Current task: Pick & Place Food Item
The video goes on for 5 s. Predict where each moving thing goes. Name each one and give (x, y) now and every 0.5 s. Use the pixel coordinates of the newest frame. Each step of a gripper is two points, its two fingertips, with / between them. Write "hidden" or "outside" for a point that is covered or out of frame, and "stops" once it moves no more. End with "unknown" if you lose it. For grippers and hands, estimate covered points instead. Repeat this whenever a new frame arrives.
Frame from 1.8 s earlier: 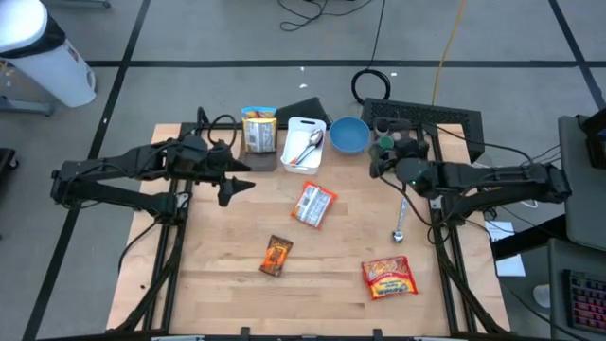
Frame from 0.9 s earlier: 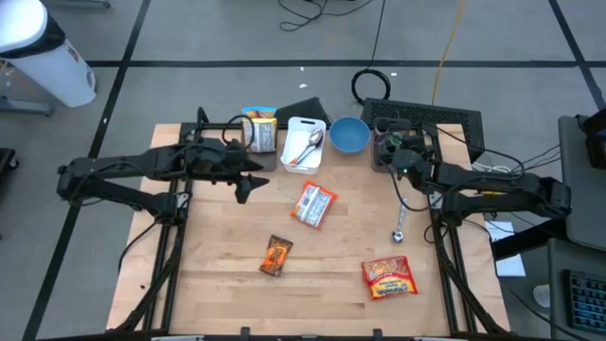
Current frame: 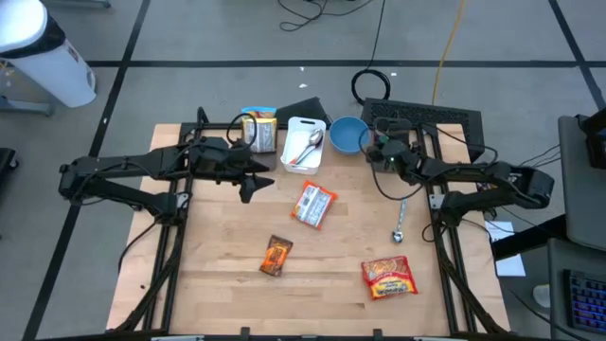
robot's left gripper: (271, 169)/(276, 181) (270, 169)/(275, 180) (270, 169)/(275, 180) (270, 169)/(275, 180) (270, 169)/(275, 180) (268, 167)/(272, 180) (248, 143)/(252, 158) stops
robot's right gripper: (379, 140)/(389, 139) (377, 140)/(388, 139) (376, 141)/(388, 140) (376, 141)/(388, 140) (373, 140)/(388, 138) (375, 135)/(389, 131) (367, 141)/(374, 132) (349, 174)/(349, 165) (345, 183)/(342, 174) (346, 177)/(344, 167) (337, 193)/(336, 179)

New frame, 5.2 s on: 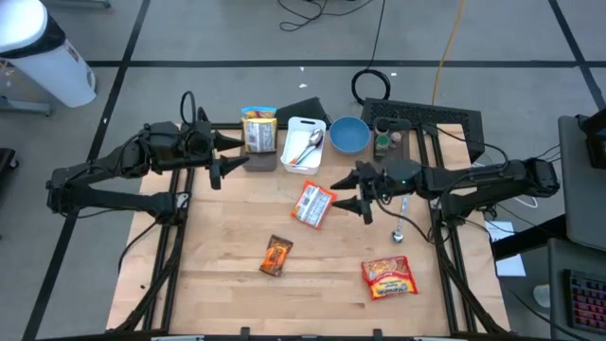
robot's left gripper: (247, 142)/(250, 157) (247, 138)/(251, 152) (247, 133)/(247, 145) (253, 166)/(257, 178) (267, 187)/(271, 198) (273, 210)/(278, 220) (275, 218)/(282, 225) (282, 215)/(290, 219) (286, 214)/(293, 218) (292, 214)/(300, 218) (291, 214)/(298, 218)
robot's right gripper: (332, 204)/(331, 189) (321, 209)/(322, 197) (319, 200)/(323, 189) (319, 198)/(323, 187) (323, 209)/(326, 197) (326, 207)/(330, 195) (345, 199)/(350, 187) (352, 196)/(356, 187) stops

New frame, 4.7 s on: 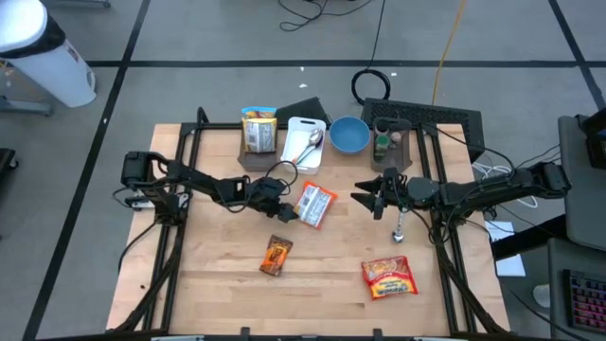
orange ramen packet: (313, 205) (313, 205) (313, 205) (313, 205) (315, 204) (319, 202) (327, 183) (335, 162) (342, 150) stops
robot's left gripper: (292, 214)/(300, 217) (292, 214)/(297, 216) (294, 213)/(297, 215) (293, 215)/(295, 216) (297, 215)/(297, 215) (311, 206)/(311, 206) (321, 188)/(321, 188) (339, 154)/(339, 154) (343, 140)/(343, 140) stops
robot's right gripper: (351, 194)/(355, 185) (351, 194)/(355, 185) (351, 194)/(355, 185) (351, 194)/(355, 185) (351, 194)/(355, 185) (351, 194)/(355, 186) (349, 198)/(352, 185) (353, 171)/(365, 156) (350, 169)/(364, 155) (352, 166)/(360, 157) (355, 163)/(358, 160)

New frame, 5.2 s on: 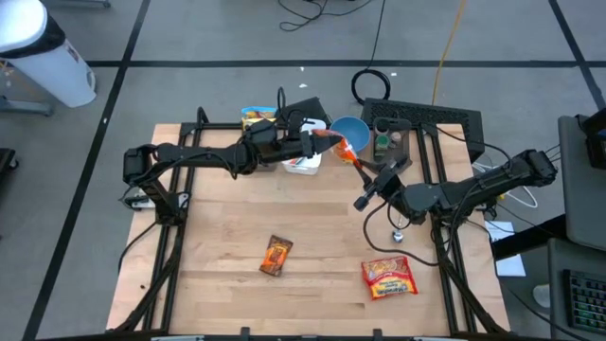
orange ramen packet: (340, 148) (339, 148) (342, 156) (342, 180) (336, 198) (337, 204) (338, 209) stops
robot's left gripper: (343, 138)/(343, 138) (343, 139)/(343, 139) (343, 140)/(341, 141) (338, 145)/(333, 148) (332, 163)/(328, 169) (327, 173)/(324, 184) (331, 185)/(328, 196) (333, 188)/(330, 199) (330, 193)/(329, 198) stops
robot's right gripper: (355, 163)/(357, 160) (356, 162)/(356, 162) (357, 159)/(357, 159) (348, 171)/(348, 171) (342, 194)/(342, 194) stops

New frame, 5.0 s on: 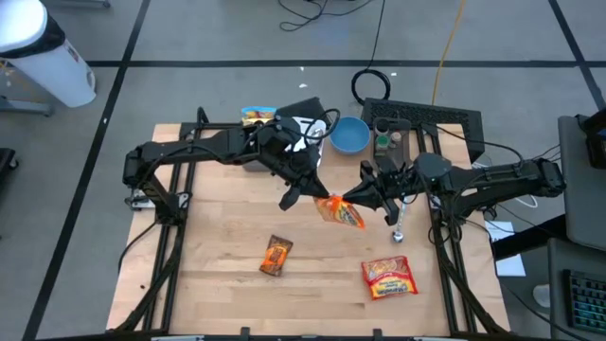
orange ramen packet: (338, 210) (324, 194) (311, 177) (290, 160) (270, 142) (260, 135) (253, 128) (258, 135) (259, 140) stops
robot's left gripper: (329, 197)/(329, 197) (328, 190)/(328, 190) (305, 167)/(305, 167) (272, 135)/(272, 135) (254, 121)/(254, 121) (254, 125)/(254, 125) (248, 118)/(248, 118) (254, 125)/(254, 125) (256, 128)/(256, 128) stops
robot's right gripper: (343, 198)/(343, 197) (343, 190)/(339, 181) (342, 185)/(339, 173) (339, 177)/(339, 167) (339, 173)/(342, 165) (341, 168)/(345, 161) (342, 166)/(345, 160) stops

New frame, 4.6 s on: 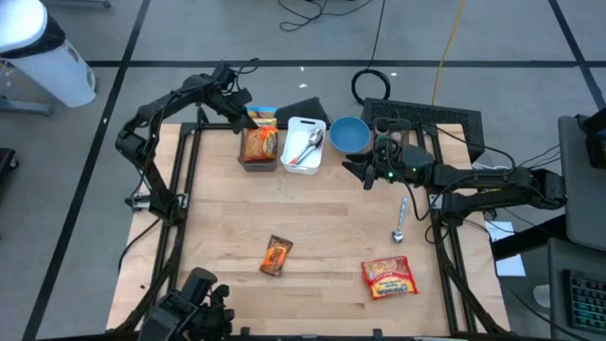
robot's left gripper: (259, 128)/(259, 128) (258, 128)/(258, 129) (261, 124)/(262, 126) (259, 119)/(262, 122) (265, 91)/(269, 94) (286, 77)/(289, 80) (275, 99)/(276, 104) (254, 159)/(252, 167) (261, 203)/(258, 210) (287, 207)/(286, 212) (294, 209)/(293, 215)
robot's right gripper: (343, 162)/(346, 157) (343, 163)/(346, 157) (343, 163)/(346, 157) (343, 163)/(346, 157) (343, 162)/(346, 157) (343, 162)/(346, 157) (342, 163)/(345, 157) (340, 178)/(343, 172) (350, 200)/(353, 192) (388, 236)/(389, 226) (400, 240)/(403, 230)

